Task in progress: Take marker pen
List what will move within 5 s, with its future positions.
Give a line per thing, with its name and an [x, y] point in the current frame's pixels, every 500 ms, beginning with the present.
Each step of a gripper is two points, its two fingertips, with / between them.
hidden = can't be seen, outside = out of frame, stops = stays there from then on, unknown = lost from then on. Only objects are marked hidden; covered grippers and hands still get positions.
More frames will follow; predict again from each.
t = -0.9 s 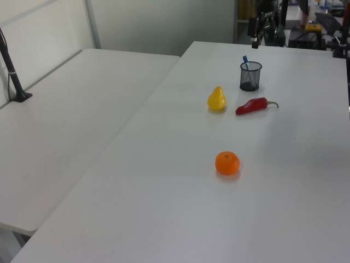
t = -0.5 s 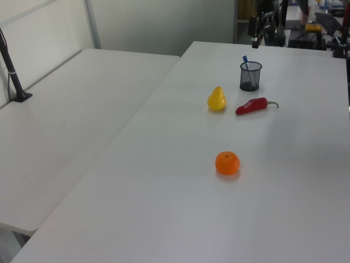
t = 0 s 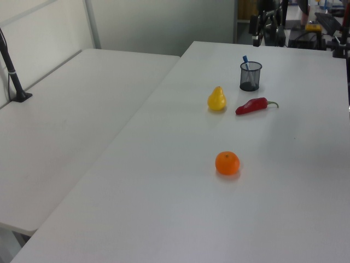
blue and white marker pen: [249, 71] [249, 71] [249, 71] [249, 71] [249, 71] [249, 71] [250, 71] [251, 71] [250, 60] [248, 40] [253, 47]
gripper: [271, 41]/[256, 47] [267, 33]/[251, 37] [265, 31]/[249, 34] [264, 35]/[248, 39] [260, 49]/[245, 52] [258, 55]/[244, 59] [252, 57]/[243, 59] [248, 59]/[245, 60] [246, 48]/[243, 48] [246, 25]/[243, 26] [248, 32]/[245, 32]

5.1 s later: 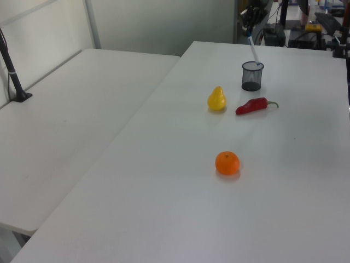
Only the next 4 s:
blue and white marker pen: [253, 48] [255, 71] [260, 99] [265, 122] [266, 137] [266, 142] stops
gripper: [248, 34]/[244, 35] [244, 59]/[241, 60] [245, 90]/[243, 93] [248, 115]/[246, 117] [250, 128]/[248, 131] [251, 128]/[248, 134] [249, 112]/[241, 125] [252, 77]/[241, 88] [260, 51]/[249, 59]

